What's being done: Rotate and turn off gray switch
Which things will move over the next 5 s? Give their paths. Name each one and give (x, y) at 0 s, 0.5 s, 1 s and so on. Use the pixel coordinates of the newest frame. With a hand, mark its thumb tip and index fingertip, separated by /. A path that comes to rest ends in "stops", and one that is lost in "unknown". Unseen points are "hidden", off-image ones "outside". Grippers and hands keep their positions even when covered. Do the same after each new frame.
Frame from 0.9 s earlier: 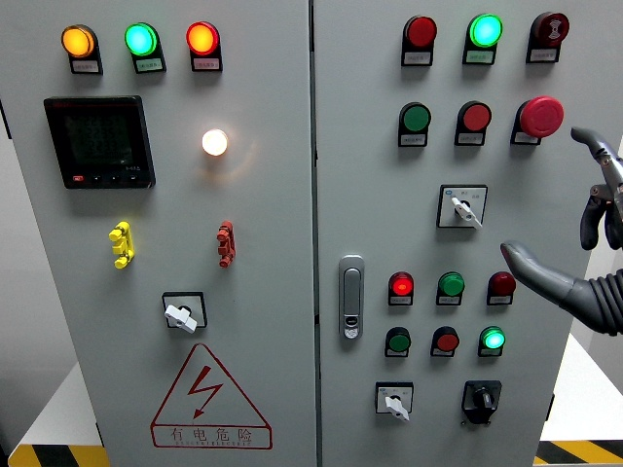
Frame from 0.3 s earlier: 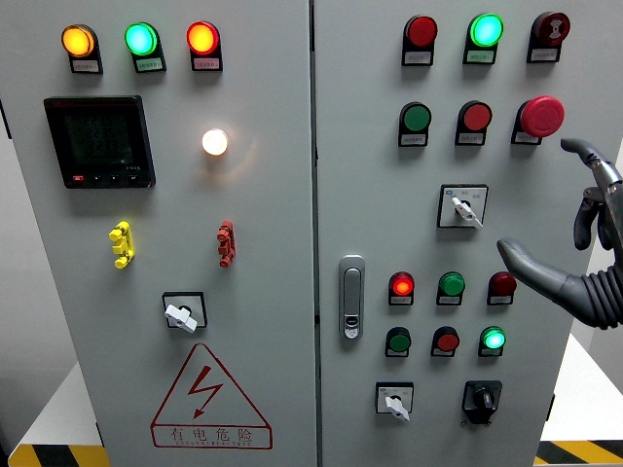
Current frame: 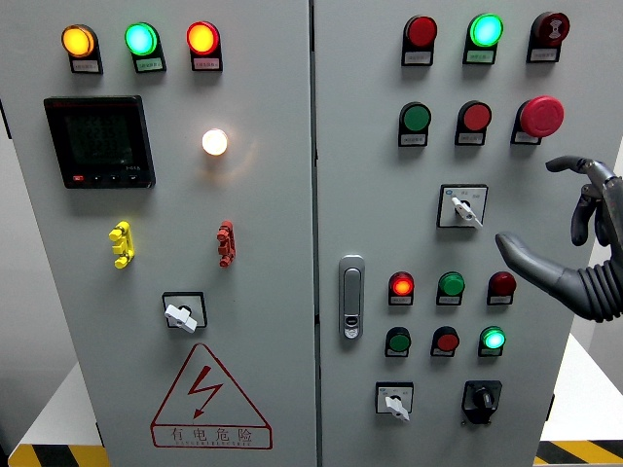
gray five-fingered robot hand: (499, 237)/(548, 166) (490, 233)/(533, 206) (467, 236)/(511, 219) (451, 237)/(494, 221) (446, 235)/(487, 221) (437, 234)/(478, 221) (434, 232)/(476, 219) (432, 232)/(474, 220) (436, 227)/(474, 220) (433, 226)/(472, 220) (438, 218)/(469, 219)

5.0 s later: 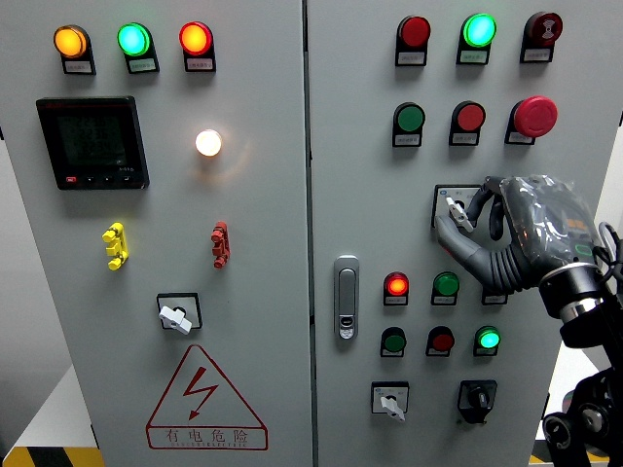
gray five-fingered robot hand: (438, 218)/(469, 219) (450, 209)/(469, 219) (454, 208)/(472, 223) (454, 208)/(474, 224) (441, 219)/(473, 221) (427, 233)/(474, 219) (435, 235)/(479, 211) (456, 244)/(500, 212) (485, 257)/(531, 208) (505, 270)/(561, 177) (512, 272)/(578, 157)

